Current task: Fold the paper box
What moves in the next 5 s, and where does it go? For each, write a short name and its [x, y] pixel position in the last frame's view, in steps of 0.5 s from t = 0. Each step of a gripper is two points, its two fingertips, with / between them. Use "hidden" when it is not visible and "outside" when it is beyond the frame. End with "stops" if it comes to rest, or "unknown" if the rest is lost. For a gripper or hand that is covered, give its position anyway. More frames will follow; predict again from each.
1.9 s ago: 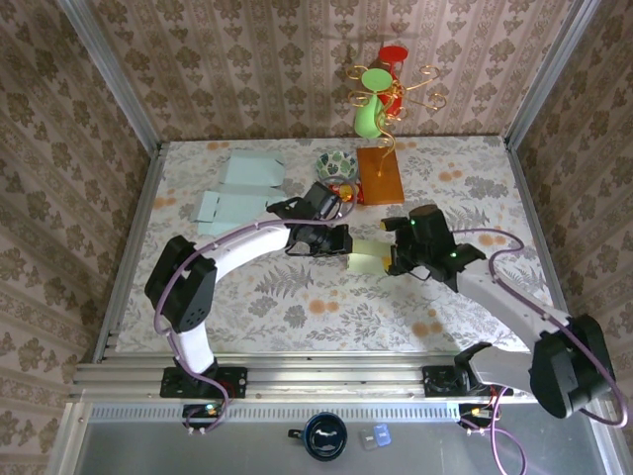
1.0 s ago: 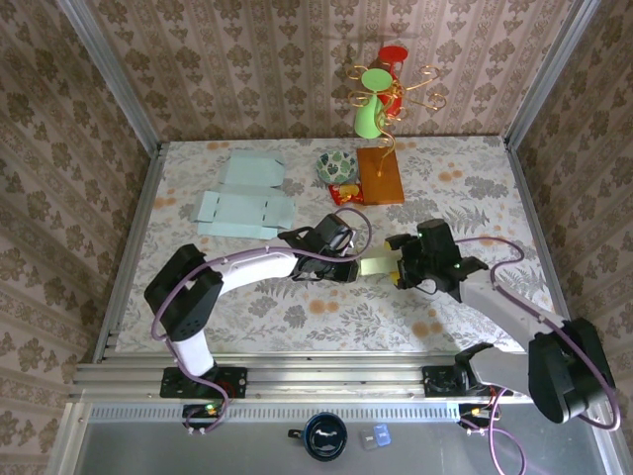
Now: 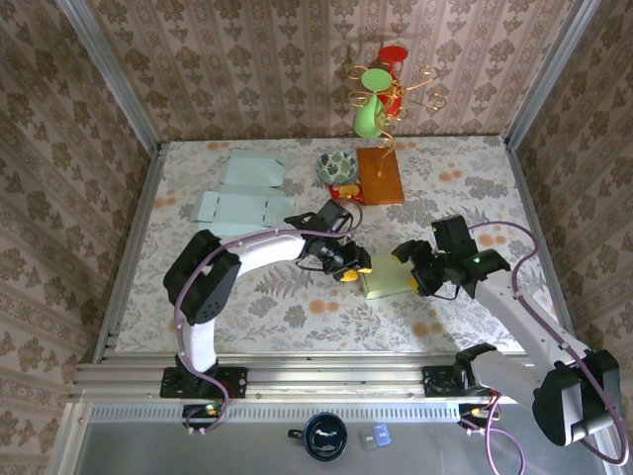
pale green paper box: [389, 275] [401, 268] [435, 251] stops
light blue paper box: [246, 198] [246, 198] [246, 198] [246, 198] [247, 200] [255, 214] [301, 254] [301, 254] [300, 255] [300, 253] [300, 248]
robot's left gripper: [357, 276]/[369, 271] [375, 272]/[381, 268] [405, 256]/[413, 252] [364, 250]/[374, 245] [232, 220]/[239, 214] [240, 243]/[246, 238] [300, 283]/[305, 278] [261, 230]/[266, 224] [263, 239]/[269, 235] [263, 240]/[270, 236] [280, 228]/[291, 228]
robot's right gripper: [395, 258]/[407, 279] [399, 254]/[413, 273] [415, 253]/[430, 271] [414, 247]/[429, 265] [373, 240]/[389, 254] [363, 237]/[377, 251] [353, 253]/[365, 269] [346, 254]/[356, 269] [344, 254]/[352, 269] [343, 255]/[346, 261] [343, 247]/[343, 248]

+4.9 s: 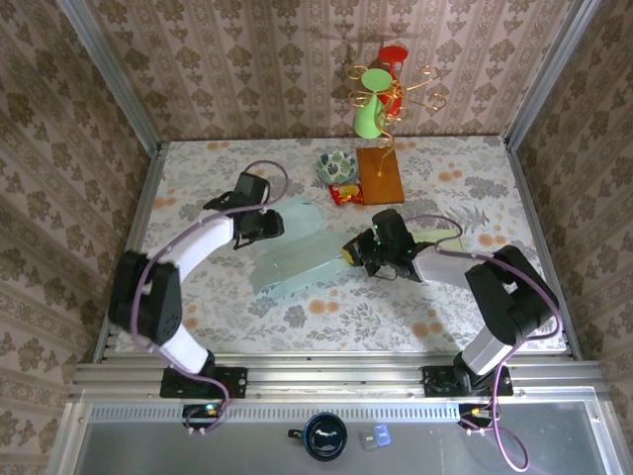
light blue paper box: [300, 249] [302, 243] [305, 238] [308, 237] [327, 247] [328, 241] [332, 233] [336, 231] [342, 245] [338, 269] [322, 263]
robot's left gripper: [269, 231]/[279, 229] [293, 272]/[305, 286] [281, 269]/[290, 283] [287, 273]/[287, 274] [293, 260]/[294, 260] [304, 251]/[305, 251] [309, 249]/[310, 249] [303, 238]/[316, 248] [252, 186]/[272, 185] [262, 233]/[277, 230] [245, 270]/[260, 267]
robot's right gripper: [344, 251]/[344, 252] [348, 241]/[349, 242] [352, 241]/[353, 241] [354, 240]/[354, 241] [375, 208]/[381, 227] [344, 233]/[352, 253] [340, 236]/[344, 243] [343, 228]/[343, 229] [353, 215]/[353, 216] [323, 226]/[324, 227] [308, 227]/[308, 228]

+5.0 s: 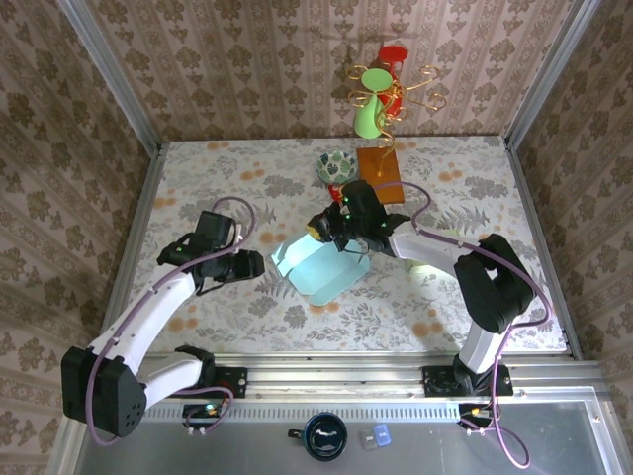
light blue paper box: [322, 263] [324, 260] [324, 262] [331, 258] [337, 258] [342, 259] [344, 264] [340, 265] [338, 265] stops
robot's left gripper: [245, 270]/[261, 267] [247, 274]/[260, 271] [254, 268]/[267, 268] [273, 265]/[285, 268] [292, 268]/[300, 272] [295, 265]/[302, 270] [298, 263]/[306, 268] [295, 263]/[304, 266] [296, 260]/[305, 262] stops
robot's right gripper: [308, 227]/[308, 228] [310, 233]/[310, 234] [308, 234]/[308, 234] [315, 231]/[315, 231] [318, 227]/[318, 228] [317, 227]/[318, 228] [319, 231]/[319, 232] stops

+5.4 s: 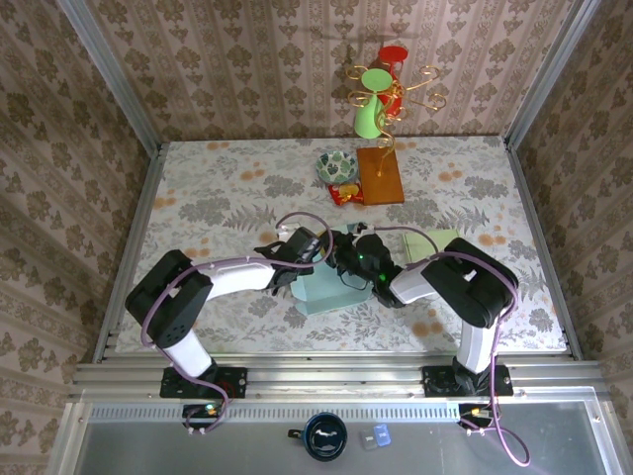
light blue paper box: [331, 269] [331, 242] [335, 216] [345, 206] [348, 218] [346, 225] [343, 232] [343, 237] [344, 242] [347, 243] [349, 240]
robot's left gripper: [296, 258]/[298, 258] [288, 241]/[290, 241] [321, 220]/[322, 219] [336, 224]/[336, 222] [330, 236]/[331, 234] [326, 240]/[328, 239] [323, 245]/[324, 244] [323, 243]/[324, 242] stops
robot's right gripper: [317, 236]/[318, 242] [343, 178]/[356, 198] [413, 171]/[425, 189] [402, 157]/[414, 163] [380, 168]/[389, 170] [366, 182]/[374, 182] [358, 197]/[368, 194] [358, 203]/[368, 199] [357, 206]/[366, 201] [364, 202]/[366, 201] [365, 195]/[371, 191]

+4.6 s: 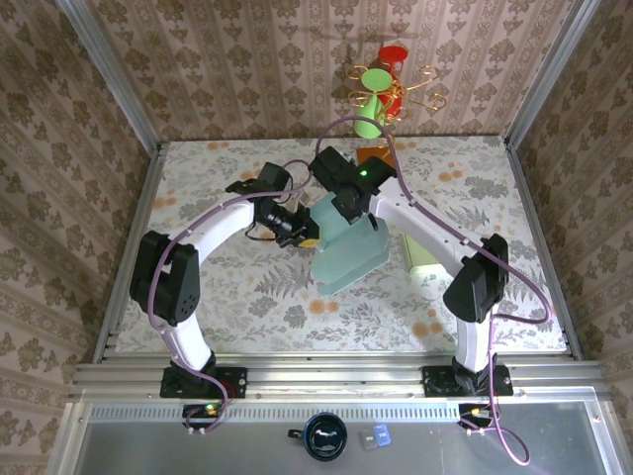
light blue paper box: [348, 242] [350, 239] [351, 251] [353, 266] [354, 272] [355, 270] [356, 270] [355, 271] stops
robot's left gripper: [318, 242]/[320, 241] [320, 239]/[322, 238] [318, 239]/[320, 238] [305, 258]/[310, 256] [310, 262]/[317, 259] [317, 265]/[323, 261] [319, 261]/[324, 258] [323, 259]/[327, 256] [325, 260]/[329, 258] [325, 271]/[330, 269] [323, 271]/[324, 271]
robot's right gripper: [365, 199]/[366, 198] [365, 194]/[370, 190] [367, 197]/[368, 196] [377, 235]/[378, 234] [380, 239]/[381, 238] [380, 240]/[382, 240] [382, 241]/[383, 240] [381, 242]/[383, 242] [381, 242]/[383, 242] [379, 244]/[380, 243] [375, 245]/[376, 245]

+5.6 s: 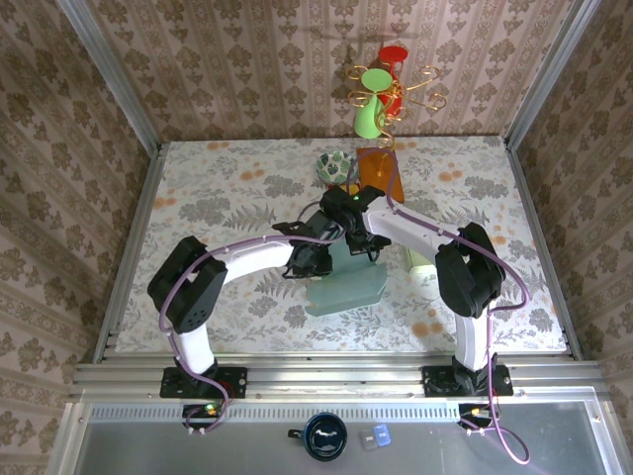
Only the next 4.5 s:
robot's left gripper: [316, 270]/[323, 269] [313, 261]/[320, 260] [313, 258]/[321, 256] [317, 245]/[324, 243] [315, 246]/[317, 246] [310, 248]/[312, 248] [305, 249]/[314, 247] [307, 252]/[322, 249] [308, 257]/[324, 253] [292, 249]/[306, 244]
robot's right gripper: [374, 246]/[375, 245] [374, 241]/[376, 240] [375, 239]/[377, 239] [372, 244]/[373, 244] [370, 245]/[372, 244] [366, 248]/[368, 247] [366, 248]/[368, 248] [370, 250]/[372, 250] [378, 257]/[379, 257] [383, 264]/[384, 264]

